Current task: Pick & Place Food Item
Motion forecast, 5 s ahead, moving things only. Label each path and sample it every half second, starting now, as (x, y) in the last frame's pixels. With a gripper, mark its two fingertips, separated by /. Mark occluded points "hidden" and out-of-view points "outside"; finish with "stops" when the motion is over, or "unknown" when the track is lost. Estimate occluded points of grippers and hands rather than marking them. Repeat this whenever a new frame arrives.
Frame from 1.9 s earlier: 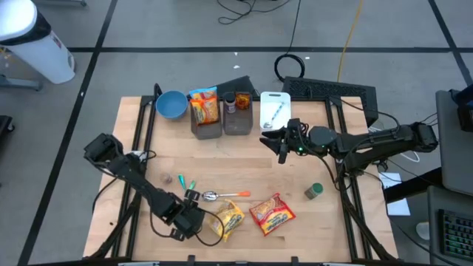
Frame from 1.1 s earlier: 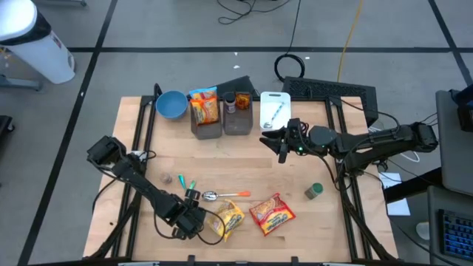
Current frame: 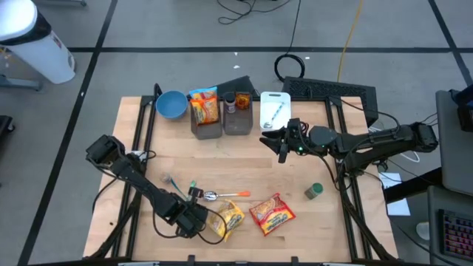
teal-handled spoon: (184, 196) hidden hidden hidden (238, 137) (250, 132) (250, 127) stops
robot's left gripper: (196, 214)/(195, 214) (196, 210)/(196, 210) (229, 189)/(229, 189) (228, 159)/(228, 160) (246, 130)/(246, 130) (256, 122)/(256, 123) (255, 119)/(255, 120) stops
robot's right gripper: (259, 139)/(262, 134) (259, 139)/(262, 134) (259, 140)/(261, 135) (259, 145)/(259, 140) (259, 138)/(260, 133) (258, 134)/(258, 127) (257, 124)/(256, 117) (255, 130)/(254, 123) (256, 132)/(254, 124) (257, 123)/(255, 115) (251, 123)/(250, 115)

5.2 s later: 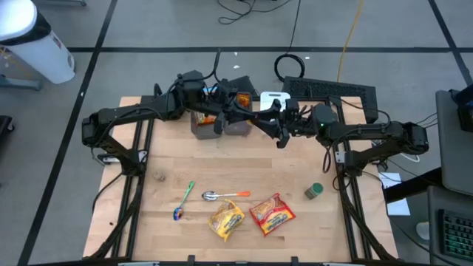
teal-handled spoon: (250, 124) (250, 124) (250, 127) (251, 128) (254, 120) (260, 102) (265, 96) (271, 94) stops
robot's left gripper: (255, 116)/(255, 116) (255, 116)/(255, 116) (255, 115)/(255, 116) (255, 108)/(253, 112) (235, 81)/(231, 88) (197, 76)/(196, 86) (201, 89)/(200, 99) (204, 89)/(203, 99) (209, 90)/(209, 100) (209, 90)/(209, 99) (208, 88)/(209, 96)
robot's right gripper: (252, 121)/(251, 114) (252, 119)/(252, 117) (252, 120)/(252, 120) (251, 120)/(251, 120) (249, 120)/(249, 120) (254, 94)/(254, 94) (253, 96)/(253, 96) (267, 91)/(267, 91) (267, 95)/(267, 94) stops

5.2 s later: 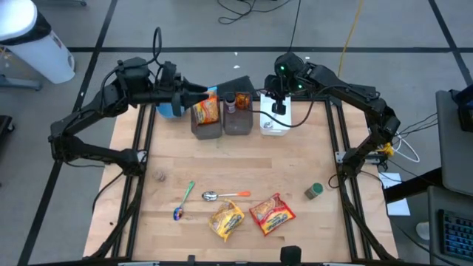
robot's left gripper: (208, 89)/(209, 95) (209, 90)/(210, 96) (208, 88)/(210, 96) (207, 83)/(210, 92) (211, 80)/(215, 89) (215, 77)/(218, 86) (215, 77)/(218, 86) (216, 81)/(219, 90) (216, 81)/(219, 90) (217, 82)/(219, 91) (217, 85)/(218, 95)
robot's right gripper: (265, 96)/(265, 96) (265, 96)/(265, 96) (264, 96)/(264, 95) (266, 94)/(266, 94) (272, 109)/(272, 109) (271, 113)/(271, 113) (264, 124)/(264, 124) stops

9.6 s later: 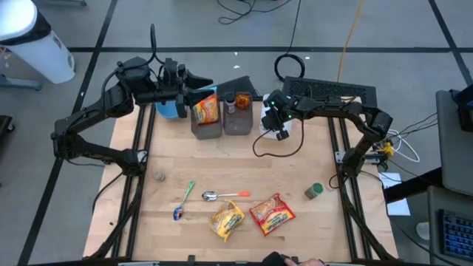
robot's left gripper: (213, 81)/(214, 90) (213, 81)/(214, 90) (213, 81)/(214, 90) (203, 81)/(205, 90) (197, 82)/(200, 91) (201, 93)/(202, 103) (177, 119)/(177, 129) (162, 153)/(168, 160) (175, 184)/(184, 192) (181, 208)/(191, 216) (174, 200)/(183, 205)
robot's right gripper: (266, 126)/(264, 121) (265, 119)/(264, 112) (262, 109)/(263, 103) (257, 88)/(257, 83) (258, 91)/(257, 88) (254, 86)/(253, 84) (241, 117)/(242, 112) (233, 149)/(233, 143) (240, 157)/(240, 151) (257, 152)/(257, 147) (259, 150)/(259, 146)

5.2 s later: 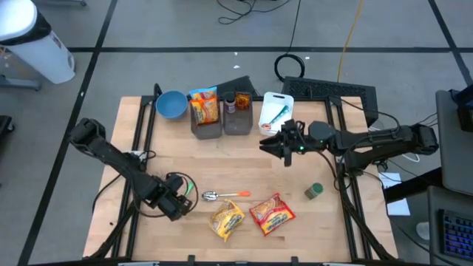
robot's left gripper: (172, 197)/(181, 202) (176, 200)/(184, 206) stops

